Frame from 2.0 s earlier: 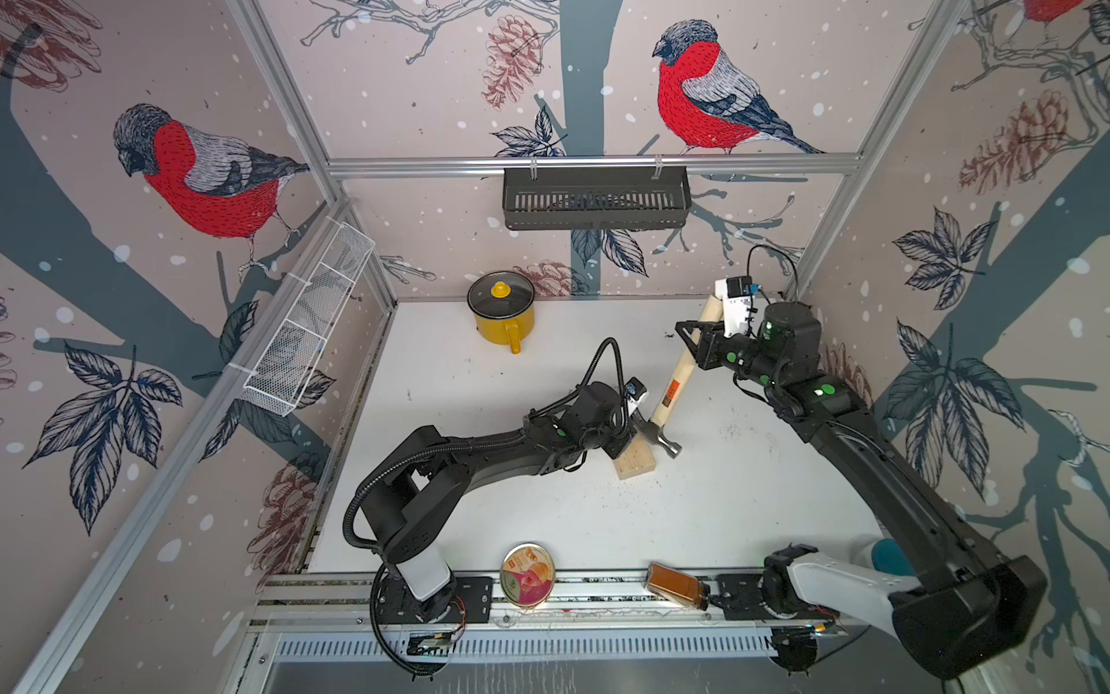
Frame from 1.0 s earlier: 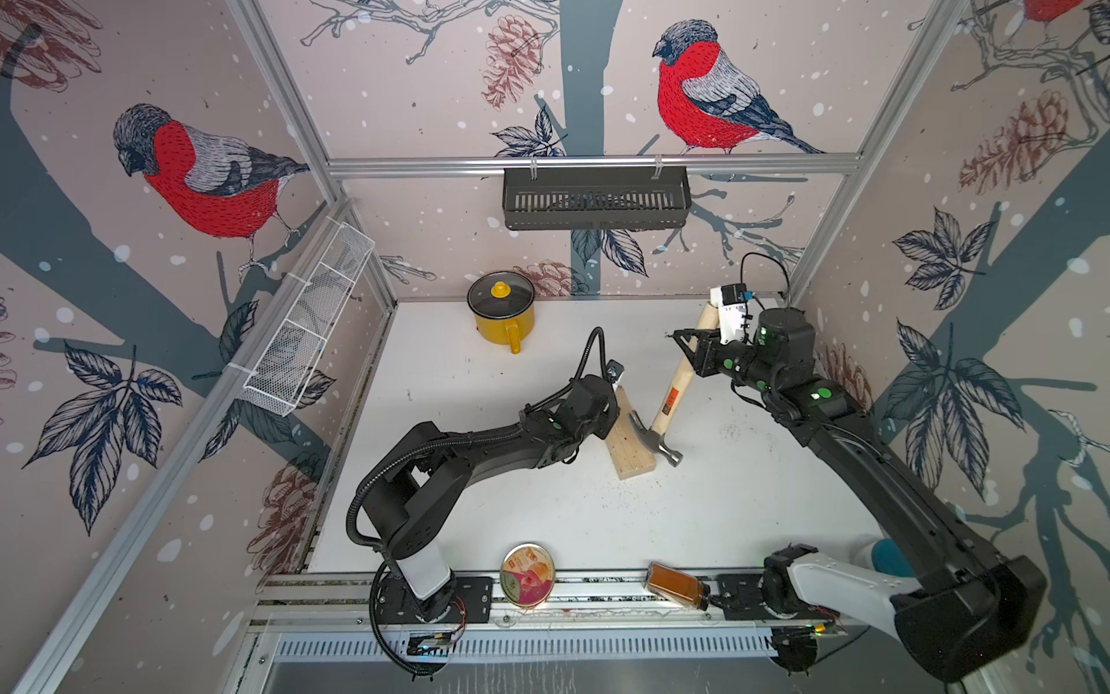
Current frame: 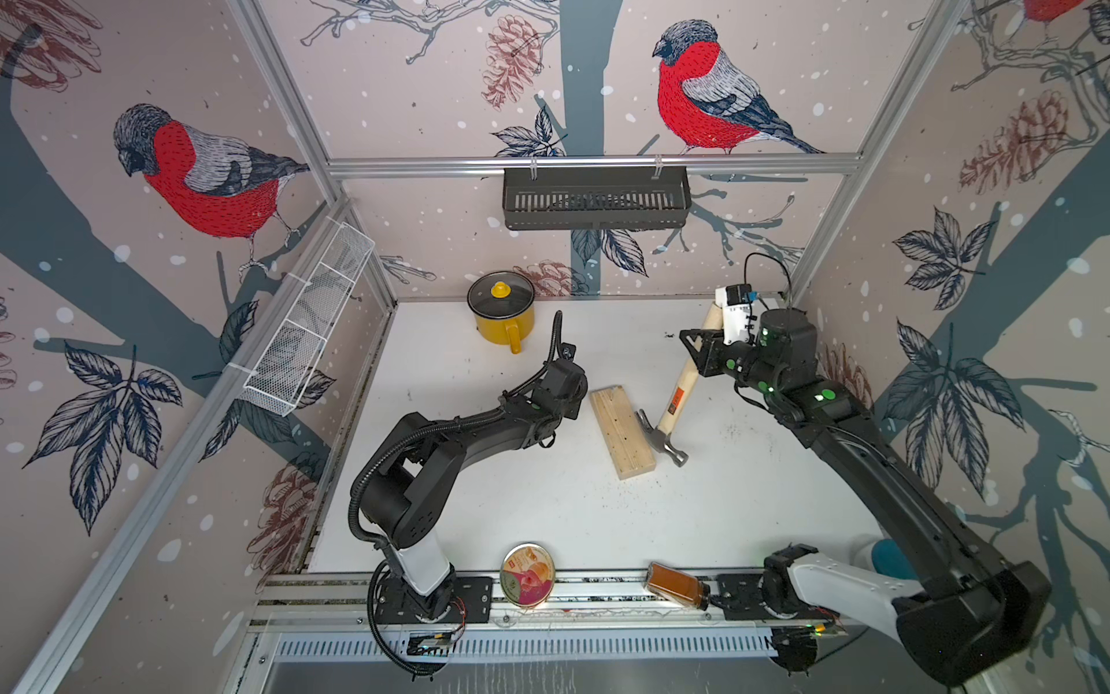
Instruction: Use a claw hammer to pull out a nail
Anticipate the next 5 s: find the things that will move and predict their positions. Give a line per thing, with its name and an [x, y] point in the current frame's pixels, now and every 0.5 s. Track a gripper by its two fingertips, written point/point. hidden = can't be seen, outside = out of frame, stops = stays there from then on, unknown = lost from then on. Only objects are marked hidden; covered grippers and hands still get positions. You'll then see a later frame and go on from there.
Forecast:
claw hammer with wooden handle: [683, 387] [682, 387] [680, 387] [680, 387] [678, 389] [678, 389] [678, 389] [678, 389] [678, 388] [669, 378] [661, 371]
robot's left gripper: [563, 386]/[565, 386] [563, 390]/[564, 391] [565, 395]/[566, 396] [571, 399]/[573, 399] [573, 402]/[574, 403] [573, 402]/[574, 402] [573, 401]/[575, 401] [571, 401]/[576, 403] [571, 401]/[577, 402] [578, 399]/[592, 403] [584, 402]/[601, 405]
robot's right gripper: [681, 334]/[689, 333] [678, 335]/[687, 334] [673, 335]/[682, 334] [672, 336]/[681, 334] [671, 338]/[680, 337] [671, 339]/[680, 338] [671, 339]/[680, 338] [671, 340]/[679, 338] [671, 337]/[680, 336] [659, 330]/[668, 328] [643, 330]/[653, 327]

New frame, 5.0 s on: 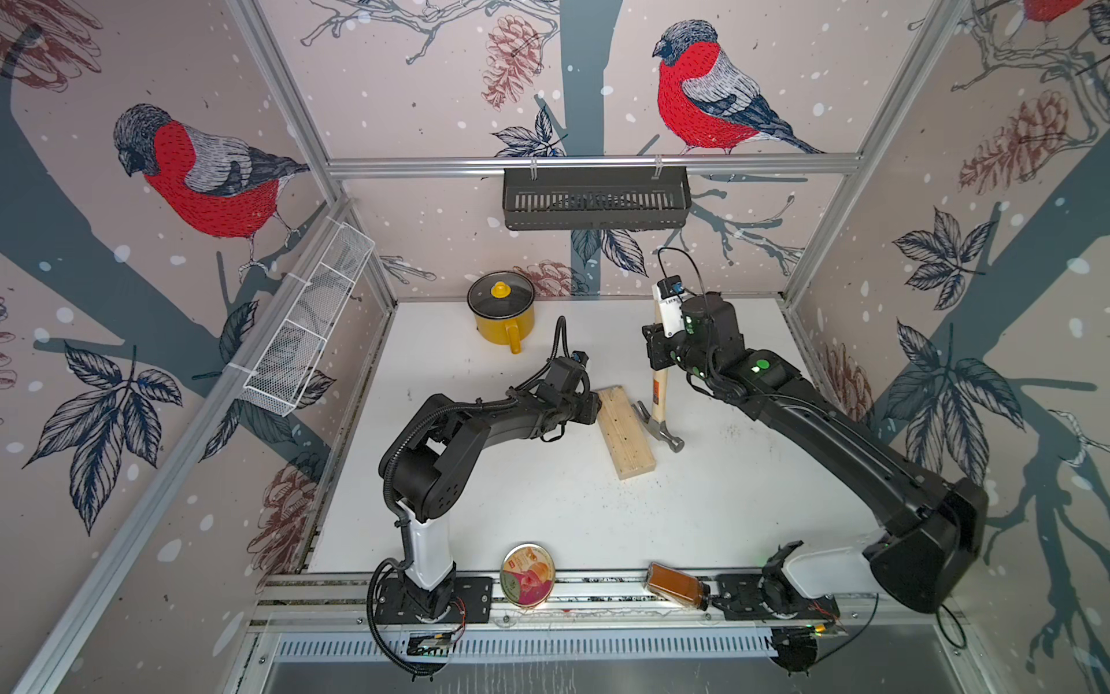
claw hammer with wooden handle: [661, 371] [652, 368] [645, 364] [637, 362] [630, 360] [625, 357] [622, 354] [621, 354] [624, 356] stops
robot's right gripper: [643, 330]/[653, 327] [631, 328]/[641, 324] [622, 322]/[631, 318] [614, 327]/[623, 323] [606, 326]/[615, 322] [599, 324]/[608, 320] [595, 322]/[604, 317] [594, 319]/[603, 315] [601, 319]/[610, 315] [610, 318]/[619, 314] [617, 319]/[626, 316]

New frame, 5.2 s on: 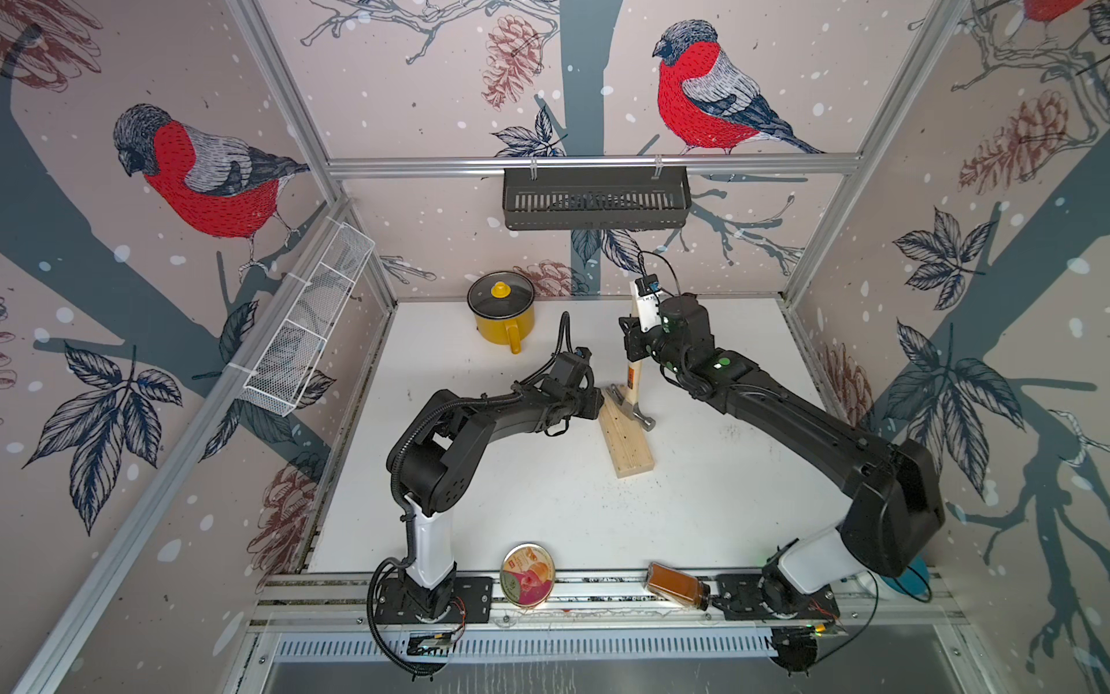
claw hammer with wooden handle: [633, 361] [640, 364] [643, 367] [646, 370] [648, 373] [650, 375] [653, 376] [657, 378] [661, 380] [666, 381] [671, 381]
robot's right gripper: [621, 321]/[630, 317] [628, 325]/[638, 322] [630, 325]/[639, 322] [634, 328]/[644, 325] [638, 330]/[647, 327] [644, 333]/[653, 330] [647, 334]/[656, 331] [654, 335]/[663, 333] [663, 338]/[673, 336] [667, 342]/[677, 340] [672, 344]/[681, 342]

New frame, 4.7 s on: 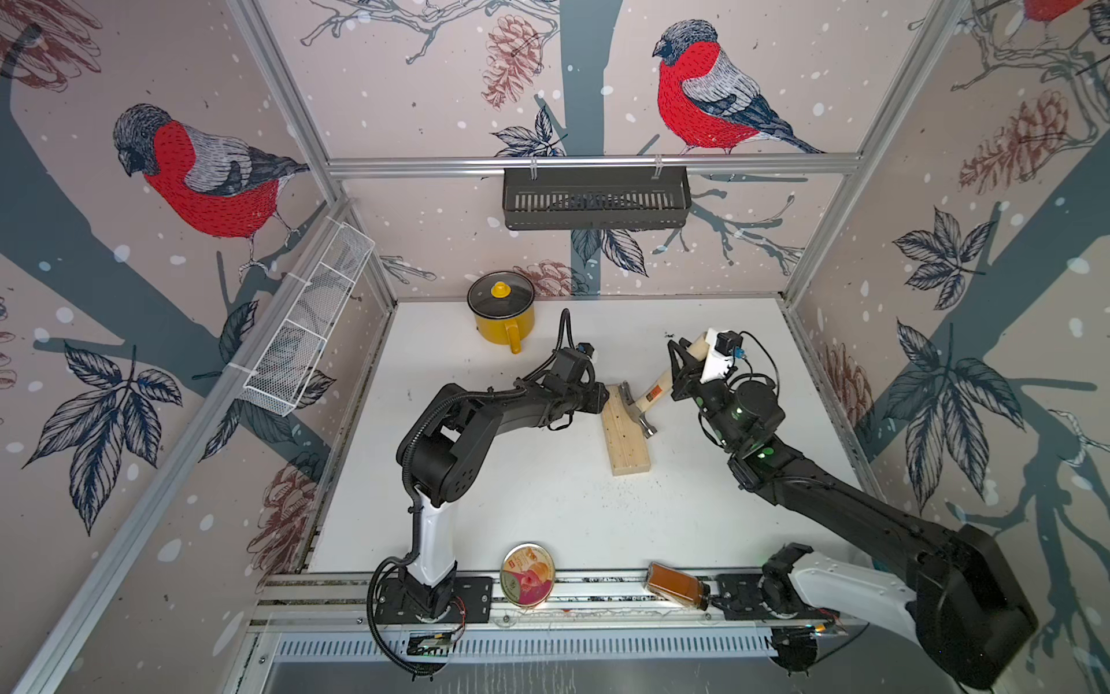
robot's left gripper: [592, 396]/[607, 397] [593, 396]/[607, 398] [592, 396]/[606, 398] [584, 400]/[601, 402] [577, 401]/[596, 404] [575, 393]/[597, 398] [592, 391]/[613, 403] [601, 394]/[620, 407] [620, 404]/[635, 418] stops
robot's right gripper: [669, 343]/[678, 341] [675, 343]/[684, 342] [680, 336]/[689, 334] [686, 326]/[696, 325] [690, 322]/[700, 321] [689, 326]/[699, 325] [682, 324]/[692, 323] [673, 325]/[683, 323] [670, 313]/[679, 312] stops

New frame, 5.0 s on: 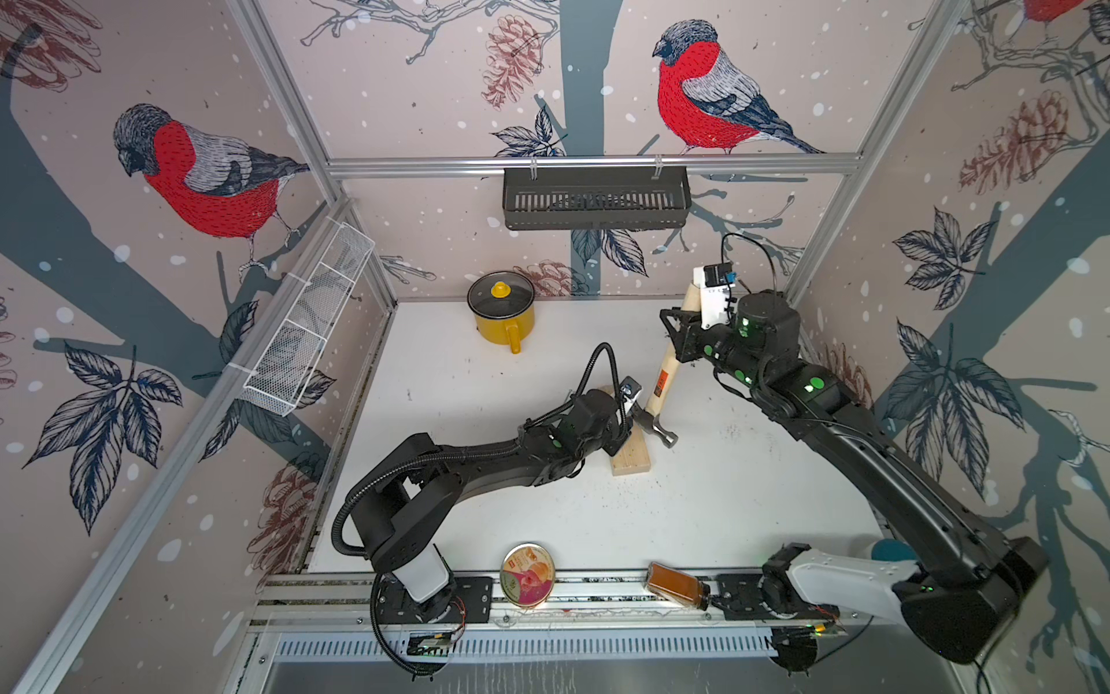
claw hammer with wooden handle: [671, 364] [670, 363] [668, 370] [672, 376] [673, 379] [677, 383] stops
robot's left gripper: [620, 406]/[632, 417] [624, 410]/[627, 413] [623, 410]/[624, 411] [606, 398]/[607, 399] [578, 390]/[580, 391] [553, 393]/[554, 394] stops
robot's right gripper: [661, 313]/[671, 311] [659, 311]/[668, 309] [657, 320]/[666, 318] [663, 324]/[673, 322] [664, 329]/[673, 327] [672, 333]/[681, 332] stops

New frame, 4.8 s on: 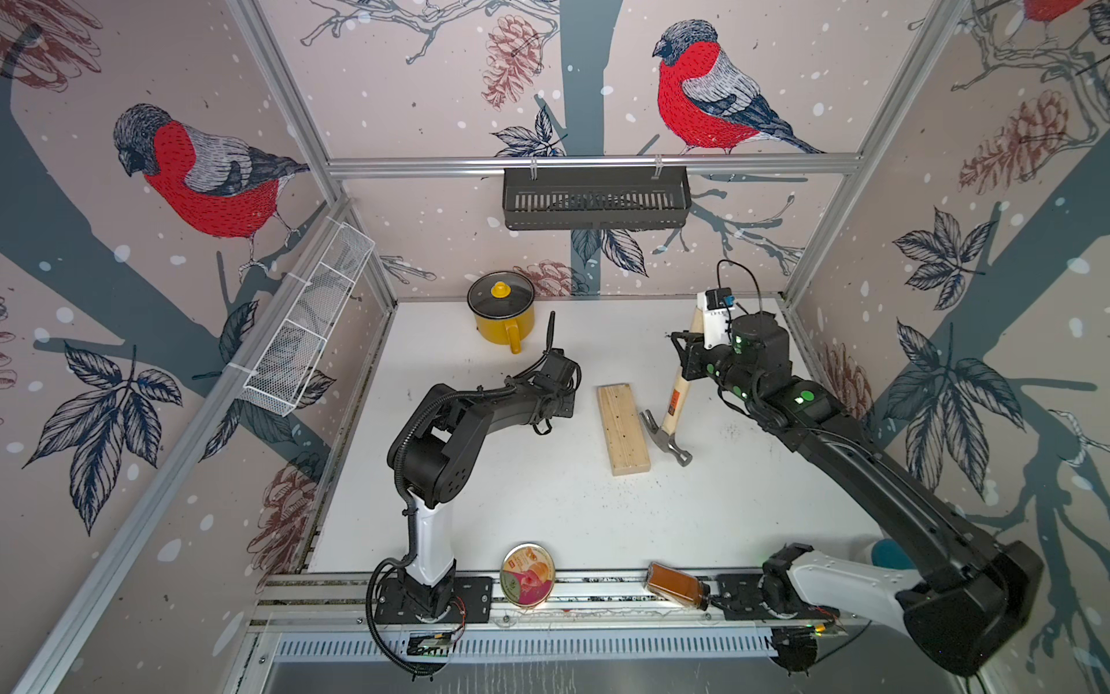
claw hammer with wooden handle: [680, 387] [673, 388] [664, 387] [647, 382] [631, 375] [622, 369] [619, 366] stops
robot's left gripper: [555, 399]/[560, 400] [551, 396]/[559, 397] [560, 388]/[583, 393] [593, 391]/[615, 405] [609, 397]/[627, 413] [610, 396]/[624, 407] stops
robot's right gripper: [673, 336]/[682, 334] [670, 337]/[679, 335] [656, 337]/[664, 335] [638, 336]/[646, 334] [617, 330]/[624, 329] [608, 324]/[616, 322] [607, 319]/[615, 318] [606, 319]/[614, 318] [601, 320]/[609, 318] stops

